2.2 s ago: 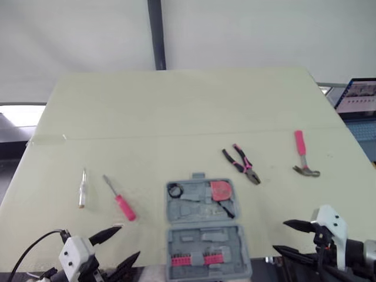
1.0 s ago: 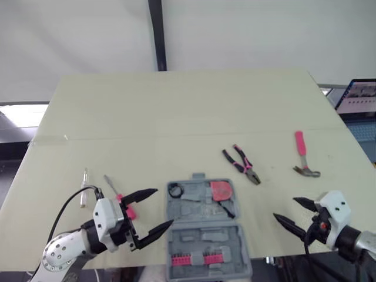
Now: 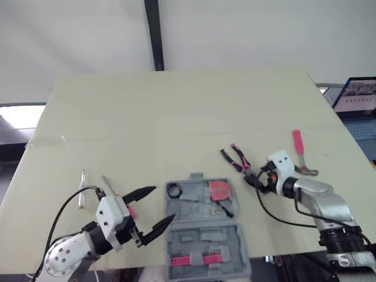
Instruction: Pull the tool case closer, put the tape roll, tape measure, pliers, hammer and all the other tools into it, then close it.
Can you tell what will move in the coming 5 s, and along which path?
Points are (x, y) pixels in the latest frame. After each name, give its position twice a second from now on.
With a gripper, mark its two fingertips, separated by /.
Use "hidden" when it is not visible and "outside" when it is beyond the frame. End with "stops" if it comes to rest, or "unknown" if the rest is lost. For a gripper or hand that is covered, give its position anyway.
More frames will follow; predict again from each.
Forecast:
pink and black pliers: (242, 164) (238, 164) (238, 165) (245, 166) (234, 194) (218, 202) (202, 205) (192, 207) (190, 209) stops
left gripper: (157, 187)/(176, 214) (162, 176)/(181, 203) (162, 175)/(182, 201) (154, 185)/(172, 212) (130, 214)/(145, 246) (124, 222)/(139, 254) (122, 224)/(138, 256) (122, 226)/(139, 257) (123, 226)/(140, 257) (124, 224)/(141, 256) (126, 223)/(143, 254)
right gripper: (261, 169)/(244, 178) (254, 167)/(238, 177) (249, 170)/(240, 176) (254, 172)/(251, 177) (253, 192)/(252, 204) (237, 199)/(237, 210) (219, 201)/(219, 209) (207, 203)/(207, 209) (206, 204)/(206, 211) (213, 203)/(208, 223) (205, 202)/(203, 216)

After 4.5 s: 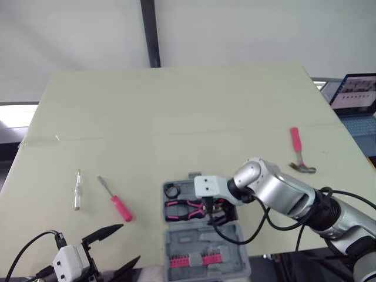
left gripper: (124, 224)/(141, 256) (126, 223)/(143, 254) (129, 221)/(146, 253) (131, 220)/(147, 251) (132, 218)/(149, 249) (133, 216)/(150, 248) (140, 209)/(156, 239) (126, 216)/(142, 243) (117, 216)/(134, 240) (127, 216)/(141, 234) (145, 219)/(154, 230)
right gripper: (213, 203)/(208, 223) (205, 202)/(203, 216) (197, 201)/(198, 208) (192, 202)/(194, 205) (192, 203)/(193, 206) (191, 205)/(193, 208) (198, 192)/(199, 195) (252, 210)/(247, 226) (278, 219)/(271, 241) (271, 219)/(266, 236) (260, 219)/(257, 229)

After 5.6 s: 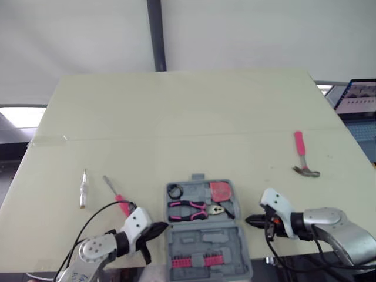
pink and black pliers: (194, 211) (196, 210) (197, 205) (196, 199) (194, 194) (194, 190) (194, 187) stops
grey tool case: (206, 229) (207, 228) (209, 224) (207, 218) (204, 213) (204, 207) (205, 204) stops
left gripper: (166, 223)/(169, 225) (171, 222)/(173, 224) (173, 218)/(176, 220) (172, 211)/(175, 213) (172, 209)/(174, 210) (171, 203)/(174, 204) (170, 199)/(173, 200) (170, 197)/(173, 198) (166, 197)/(168, 198) (141, 209)/(144, 211) (105, 233)/(116, 245)
right gripper: (246, 219)/(246, 221) (240, 220)/(239, 222) (237, 216)/(236, 217) (235, 208)/(234, 210) (232, 201)/(232, 203) (231, 197)/(231, 199) (230, 195)/(230, 196) (230, 193)/(229, 195) (238, 192)/(237, 194) (263, 199)/(261, 204) (288, 211)/(281, 224)

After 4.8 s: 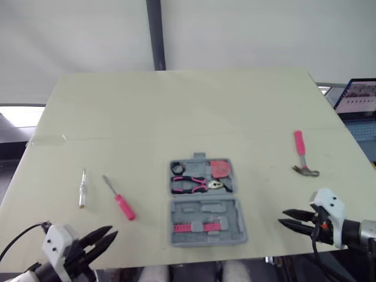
clear tester screwdriver: (82, 189) (82, 189) (82, 189) (82, 189) (84, 189) (88, 188) (92, 187) (96, 186) (96, 186) (97, 186) (105, 189)
left gripper: (113, 226)/(118, 231) (93, 243)/(113, 266) (77, 235)/(100, 249) (62, 227)/(86, 232) (59, 210)/(84, 209) (76, 198)/(101, 196) (82, 192)/(108, 188) (73, 192)/(101, 187) (78, 196)/(104, 192) (85, 192)/(108, 189) (97, 192)/(114, 191)
right gripper: (282, 212)/(278, 220) (298, 209)/(286, 230) (287, 196)/(277, 221) (275, 184)/(267, 212) (266, 179)/(259, 207) (265, 176)/(256, 203) (265, 174)/(255, 200) (265, 174)/(255, 200) (267, 173)/(257, 199) (269, 174)/(259, 199) (271, 176)/(261, 201)

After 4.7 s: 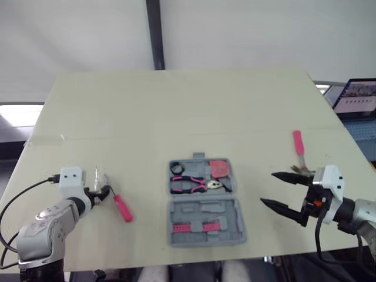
clear tester screwdriver: (97, 186) (111, 191) (125, 196) (141, 201) (159, 202) (177, 204) (192, 199) (202, 199) stops
left gripper: (88, 189)/(109, 186) (102, 194)/(117, 194) (116, 199)/(125, 202) (131, 203)/(135, 208) (150, 203)/(152, 208) (168, 203)/(170, 207) (183, 199)/(185, 203) (193, 198)/(195, 203) (197, 200)/(198, 204) stops
right gripper: (271, 174)/(260, 199) (272, 177)/(262, 202) (273, 180)/(264, 206) (273, 183)/(265, 210) (274, 187)/(266, 215) (274, 191)/(267, 219) (275, 192)/(267, 221) (278, 193)/(270, 221) (283, 197)/(274, 226) (285, 201)/(277, 231) (285, 199)/(276, 229)

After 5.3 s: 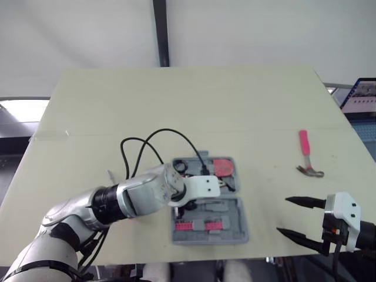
left gripper: (196, 198)/(197, 206) (196, 194)/(198, 199) (196, 191)/(198, 194) (195, 195)/(196, 198) (194, 199)/(195, 202) (194, 201)/(195, 203) (195, 199)/(198, 201) (153, 216)/(163, 226) (100, 237)/(119, 258) (100, 230)/(119, 255) (137, 198)/(152, 227)
right gripper: (285, 199)/(276, 228) (284, 198)/(275, 227) (284, 198)/(275, 227) (284, 198)/(275, 227) (285, 198)/(276, 227) (285, 197)/(276, 226) (286, 195)/(277, 223) (284, 202)/(275, 230) (281, 211)/(273, 239) (287, 205)/(276, 230) (301, 188)/(283, 205)

